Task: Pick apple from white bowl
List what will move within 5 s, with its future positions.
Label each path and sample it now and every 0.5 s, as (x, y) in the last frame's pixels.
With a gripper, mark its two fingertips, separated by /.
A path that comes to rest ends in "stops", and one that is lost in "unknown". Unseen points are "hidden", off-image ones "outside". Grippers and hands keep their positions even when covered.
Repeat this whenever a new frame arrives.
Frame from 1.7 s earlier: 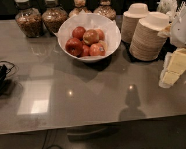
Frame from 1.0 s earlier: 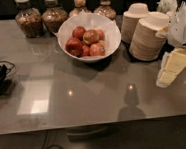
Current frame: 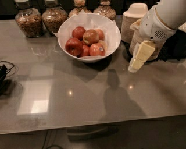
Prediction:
robot gripper: (132, 70)/(131, 27) (131, 69)/(130, 26) (122, 57)/(124, 24) (111, 44)/(113, 20) (101, 44)/(103, 18) (94, 44)/(95, 18) (92, 40)/(95, 16) (91, 38)/(94, 16) (90, 40)/(94, 19) (89, 41)/(93, 22) (88, 42)/(93, 25)

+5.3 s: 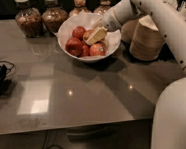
red-green apple: (91, 37) (91, 37) (91, 37) (91, 37) (90, 37) (88, 34) (87, 26) (88, 23) (91, 28) (93, 34) (93, 41)
robot gripper: (88, 43)/(93, 26) (88, 44)/(92, 27) (88, 44)/(92, 28) (88, 43)/(92, 29) (88, 43)/(91, 30) (85, 40)/(88, 27) (83, 33)/(87, 18) (86, 30)/(88, 14) (90, 35)/(89, 19) (94, 41)/(91, 23) (94, 49)/(91, 30)

